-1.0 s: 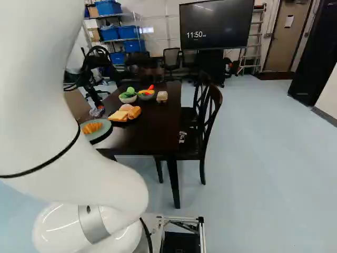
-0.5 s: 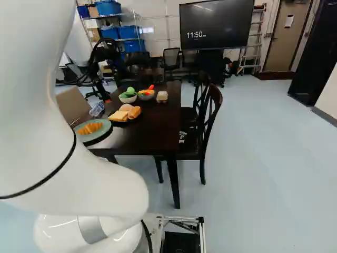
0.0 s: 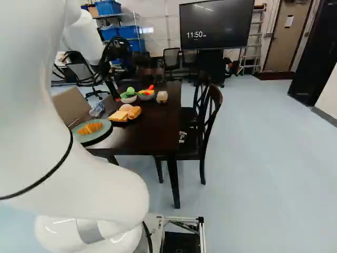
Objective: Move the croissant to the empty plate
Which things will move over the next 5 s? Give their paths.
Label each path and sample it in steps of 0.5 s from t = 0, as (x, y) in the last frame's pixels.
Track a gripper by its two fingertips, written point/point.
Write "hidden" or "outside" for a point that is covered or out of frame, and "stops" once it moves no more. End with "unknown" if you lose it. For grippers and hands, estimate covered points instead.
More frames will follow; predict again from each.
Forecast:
black two-finger robot gripper: (118, 100)/(135, 86) (127, 100)/(143, 86) (135, 100)/(151, 86) (143, 100)/(158, 87) (148, 101)/(162, 88) (150, 103)/(163, 90) (154, 106)/(163, 93) (159, 110)/(160, 97) (164, 115)/(156, 101) (167, 118)/(151, 105) (167, 120)/(146, 109)

